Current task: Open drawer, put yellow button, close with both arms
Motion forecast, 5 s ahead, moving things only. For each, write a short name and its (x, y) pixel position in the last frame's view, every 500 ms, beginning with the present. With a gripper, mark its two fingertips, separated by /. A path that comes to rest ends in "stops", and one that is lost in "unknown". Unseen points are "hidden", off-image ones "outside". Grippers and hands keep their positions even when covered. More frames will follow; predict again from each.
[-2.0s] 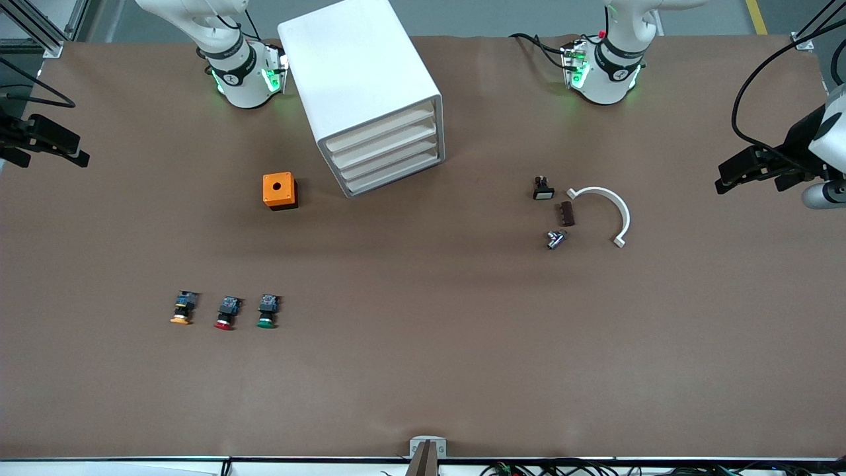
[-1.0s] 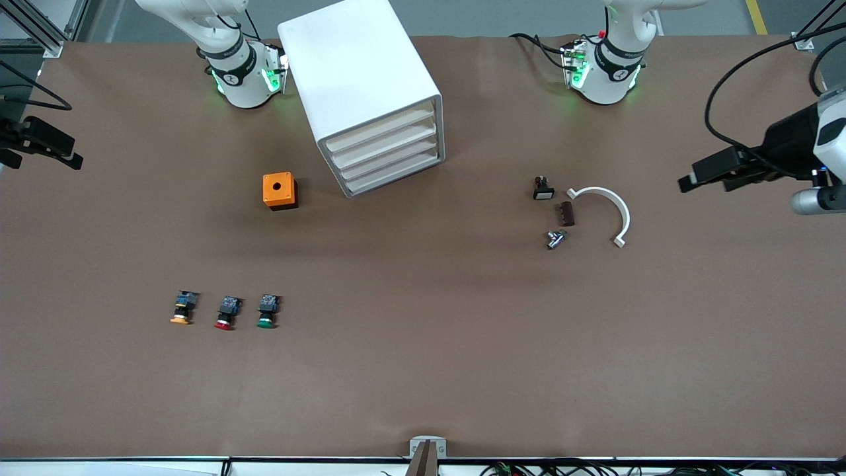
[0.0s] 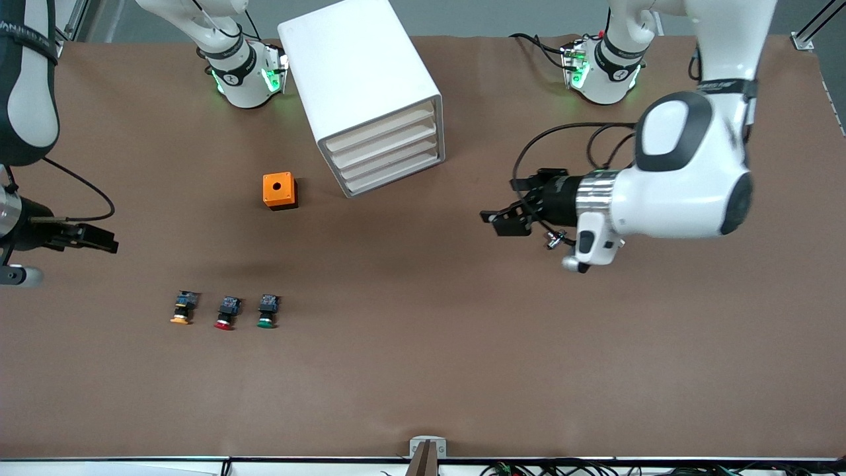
yellow push button: (184, 308) (184, 308) (184, 308) (184, 308) (187, 310) (190, 289) (194, 257) (205, 228) (241, 210) (278, 193) (315, 175)
white drawer: (364, 90) (364, 90) (364, 90) (364, 90) (364, 90) (364, 90) (364, 90) (365, 92) (370, 104) (375, 115) (381, 128)
robot's left gripper: (482, 216)/(509, 186) (428, 220)/(448, 182) (411, 190)/(424, 154) (413, 169)/(423, 137) (416, 160)/(419, 134) (410, 145)/(409, 130) (404, 137)/(403, 121) (398, 122)/(397, 108) (398, 109)/(397, 106) (401, 113)/(401, 111) (418, 143)/(418, 141)
robot's right gripper: (64, 246)/(113, 248) (99, 287)/(141, 291) (143, 292)/(178, 297) (162, 291)/(195, 297) (183, 296)/(201, 300) (181, 295)/(193, 297) (162, 257)/(174, 262) (229, 200)/(241, 209) (286, 175)/(297, 185) (305, 169)/(316, 179) (326, 158)/(336, 168)

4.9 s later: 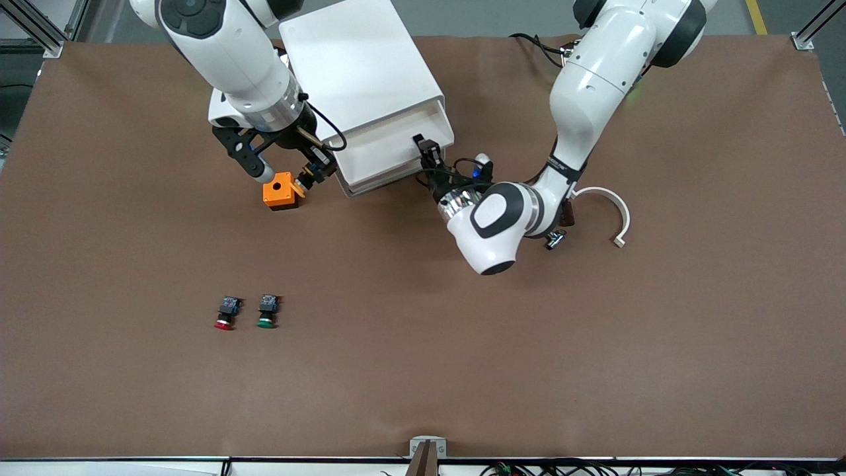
yellow push button: (308, 178) (348, 163) (384, 156) (409, 150) stops
white drawer: (379, 124) (387, 140) (390, 147) stops
robot's left gripper: (416, 138)/(416, 136) (425, 156)/(425, 154) (430, 166)/(430, 160) (437, 190)/(442, 166) (450, 214)/(467, 180) (466, 235)/(491, 204) (489, 250)/(522, 225) (470, 254)/(506, 233) (443, 243)/(480, 225) (418, 230)/(455, 214) (404, 215)/(440, 201)
robot's right gripper: (321, 160)/(332, 171) (363, 145)/(372, 156) (399, 145)/(407, 155) (422, 137)/(429, 147) (421, 141)/(428, 152) (416, 133)/(435, 159) (339, 141)/(375, 168) (187, 177)/(237, 190) (79, 194)/(131, 195) (44, 193)/(96, 196) (36, 196)/(91, 195)

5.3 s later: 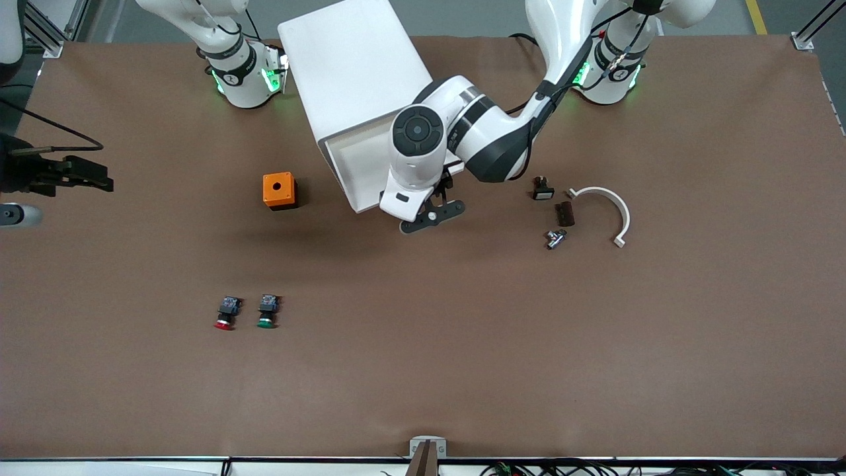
white drawer: (390, 149) (383, 137) (375, 118) (368, 101) (365, 94) stops
robot's left gripper: (397, 208)/(434, 194) (385, 192)/(421, 179) (372, 172)/(407, 159) (364, 159)/(397, 143) (361, 152)/(393, 134) (361, 153)/(393, 135) (383, 177)/(418, 156) (470, 184)/(510, 165) (584, 164)/(629, 154) (663, 166)/(710, 161) (687, 153)/(734, 151)
robot's right gripper: (54, 190)/(108, 186) (56, 187)/(110, 181) (38, 177)/(94, 172) (35, 168)/(90, 167) (38, 162)/(94, 160) (30, 156)/(86, 155) (40, 160)/(96, 157) (48, 160)/(104, 156) (49, 162)/(106, 158) (40, 162)/(96, 159) (36, 161)/(92, 159)

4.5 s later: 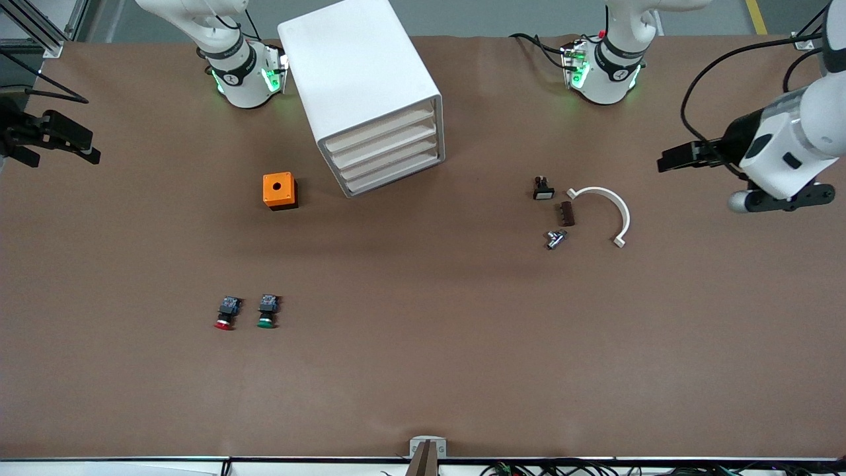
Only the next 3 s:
robot's left gripper: (660, 167)/(707, 162) (687, 154)/(733, 152) (705, 137)/(755, 134) (719, 127)/(773, 123) (727, 136)/(782, 133) (721, 173)/(777, 170) unknown

